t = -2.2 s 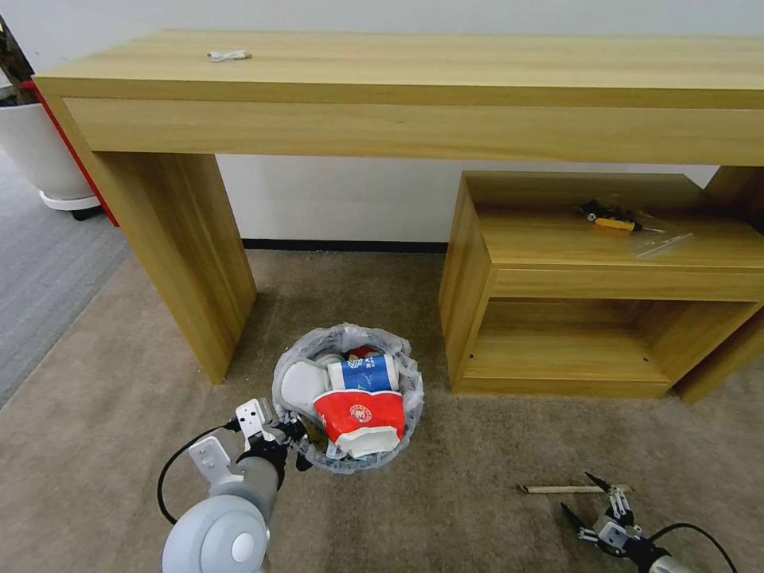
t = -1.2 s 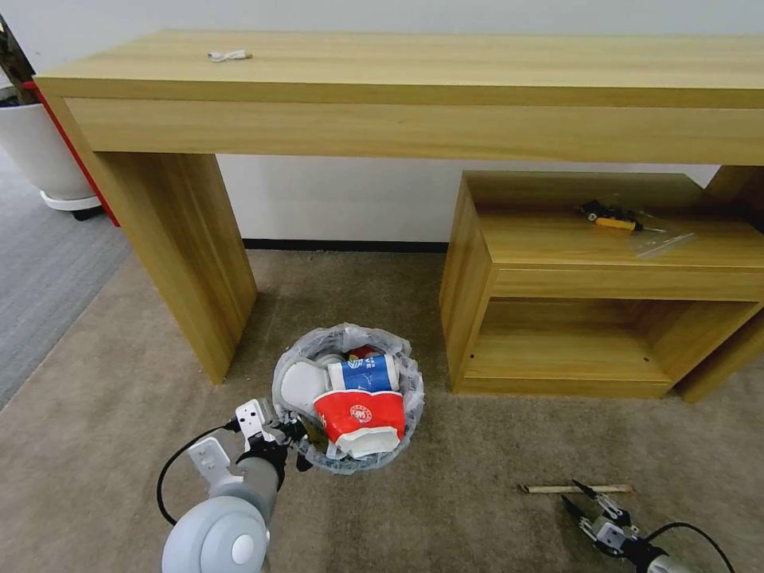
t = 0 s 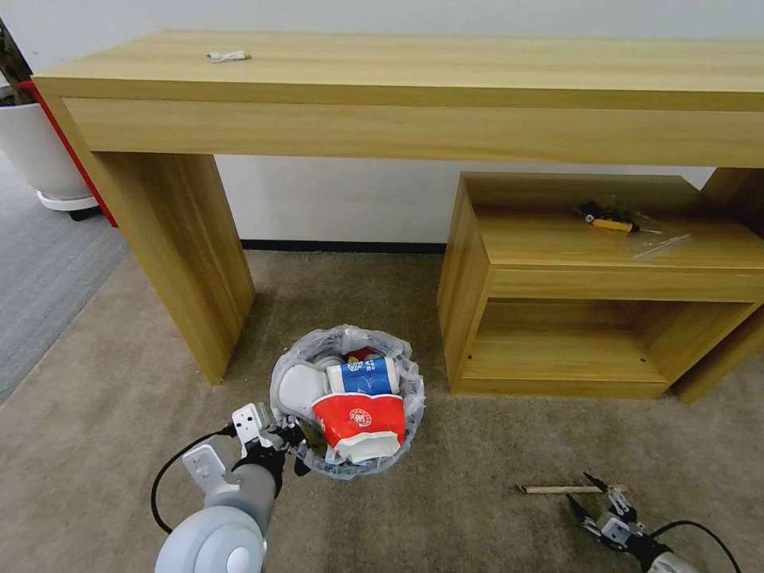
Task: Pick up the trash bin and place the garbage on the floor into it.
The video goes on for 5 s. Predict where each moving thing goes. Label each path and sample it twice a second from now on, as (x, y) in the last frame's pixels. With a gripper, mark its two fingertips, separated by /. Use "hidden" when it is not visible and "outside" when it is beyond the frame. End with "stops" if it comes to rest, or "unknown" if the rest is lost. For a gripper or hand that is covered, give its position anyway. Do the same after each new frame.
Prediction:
black trash bin with plastic liner: (347, 402) (346, 404) (346, 404) (346, 405) (346, 407) (347, 407) (350, 411) (349, 414) (350, 419) (355, 422) (357, 422)
long brown paper wrapper: (572, 489) (568, 489) (566, 486) (567, 488) (566, 485) (554, 476) (549, 455) (551, 407) (527, 348) (484, 323) (442, 331)
robot's left gripper: (299, 408)/(299, 408) (297, 410)/(297, 410) (298, 409)/(298, 409) (298, 411)/(298, 411) (299, 413)/(299, 413) (300, 413)/(300, 413) (303, 415)/(303, 415) (303, 420)/(303, 420) (304, 424)/(304, 424) (307, 425)/(308, 425) (313, 425)/(313, 425)
robot's right gripper: (590, 481)/(575, 503) (590, 474)/(566, 508) (580, 484)/(566, 504) (574, 494)/(569, 503) (566, 499)/(566, 500) (551, 483)/(551, 483) (543, 464)/(543, 464) (549, 422)/(549, 422) (536, 361)/(535, 361) (486, 326)/(485, 326) (450, 351)/(449, 351)

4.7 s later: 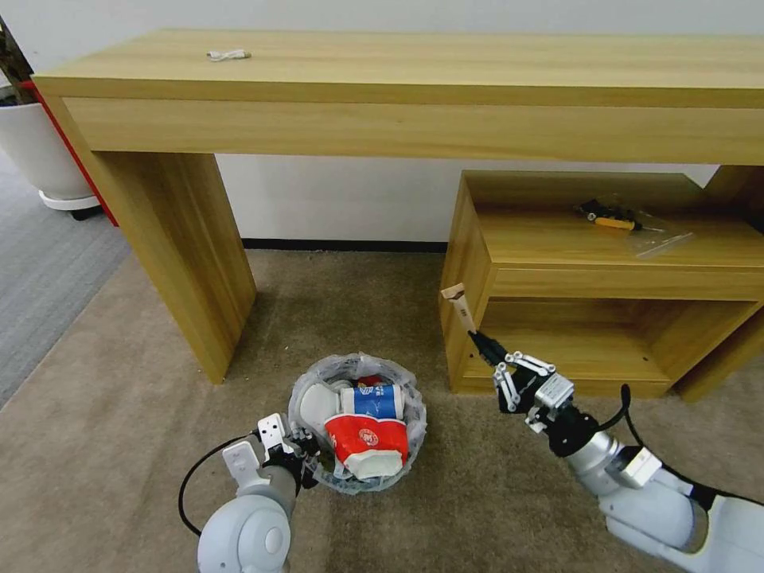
black trash bin with plastic liner: (357, 423) (357, 421) (354, 419) (355, 418) (359, 420) (358, 421) (350, 425) (342, 428) (337, 417) (299, 418) (282, 410)
long brown paper wrapper: (467, 321) (426, 338) (382, 366) (361, 384) (368, 388) (371, 395) (363, 404) (354, 406) (345, 392) (302, 386) (281, 372)
robot's left gripper: (310, 426)/(311, 426) (311, 424)/(311, 424) (306, 422)/(307, 422) (309, 421)/(309, 421) (311, 420)/(312, 419) (312, 423)/(312, 423) (309, 432)/(309, 432) (295, 435)/(295, 435) (293, 425)/(293, 425) (252, 438)/(252, 438) (239, 425)/(239, 425)
robot's right gripper: (473, 334)/(472, 334) (428, 362)/(428, 362) (382, 388)/(382, 388) (369, 404)/(369, 404) (381, 403)/(380, 403) (393, 397)/(380, 411) (413, 384)/(375, 421) (424, 374)/(380, 416) (467, 354)/(421, 394) (483, 352)/(436, 391) (492, 355)/(444, 394)

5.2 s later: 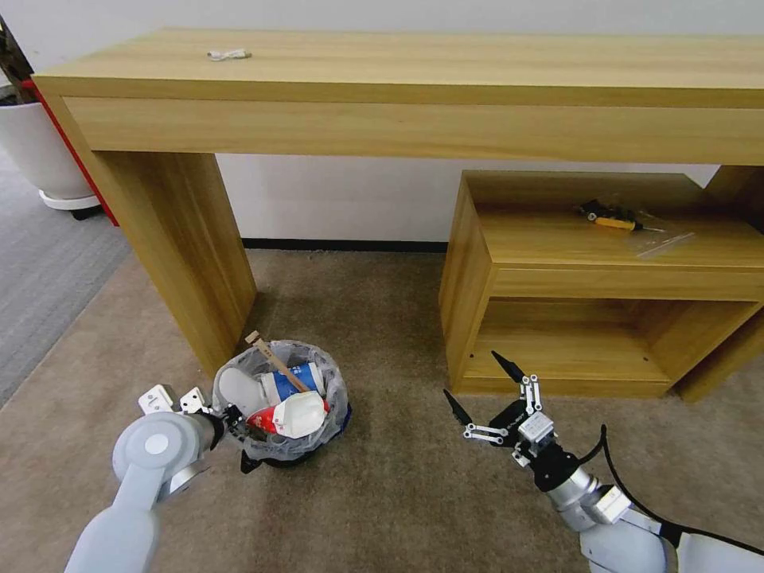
long brown paper wrapper: (279, 365) (269, 355) (262, 345) stops
robot's left gripper: (240, 419)/(240, 419) (238, 430)/(244, 426) (222, 437)/(250, 416) (179, 435)/(227, 406) (158, 408)/(209, 383) (170, 392)/(223, 369) (183, 383)/(239, 364) (205, 376)/(262, 361) (227, 372)/(282, 360) (218, 374)/(275, 360) (204, 379)/(263, 364)
robot's right gripper: (494, 356)/(446, 395) (493, 358)/(446, 396) (491, 359)/(444, 397) (486, 354)/(439, 392) (510, 311)/(456, 339) (585, 278)/(523, 285) (609, 291)/(545, 289) (622, 302)/(556, 297) (553, 334)/(498, 331) (548, 317)/(493, 311) (547, 315)/(492, 315)

